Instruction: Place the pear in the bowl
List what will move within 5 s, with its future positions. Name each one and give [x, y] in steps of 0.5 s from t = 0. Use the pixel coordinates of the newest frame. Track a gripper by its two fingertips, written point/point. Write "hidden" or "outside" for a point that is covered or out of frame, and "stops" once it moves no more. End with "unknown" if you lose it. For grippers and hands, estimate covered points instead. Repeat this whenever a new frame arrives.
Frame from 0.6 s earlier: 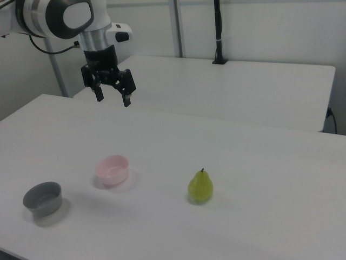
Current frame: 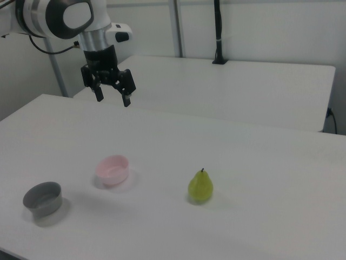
green pear: [201, 187] [201, 187] [201, 187] [201, 187] [201, 187] [201, 187] [200, 186] [199, 186] [189, 172] [174, 150] [154, 141]
gripper: [127, 105]/[103, 101] [127, 105]/[103, 101] [135, 106]/[107, 104] [159, 123]/[130, 124] [187, 154]/[158, 153] [204, 173]/[176, 171] [208, 183]/[181, 180] [209, 189]/[187, 187] [209, 187]/[188, 185] [188, 157]/[166, 155] [157, 124]/[136, 123]

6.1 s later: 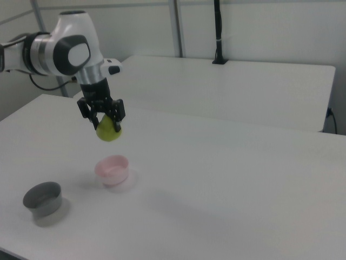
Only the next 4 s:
green pear: [109, 127] [113, 145] [112, 153] [111, 161] [110, 166] stops
gripper: [118, 131]/[99, 130] [122, 148]/[104, 146] [119, 162]/[102, 160] [119, 165]/[101, 163] [123, 161]/[100, 159] [129, 137]/[106, 134] [140, 117]/[117, 113] [150, 108]/[127, 103] [149, 102]/[126, 96]

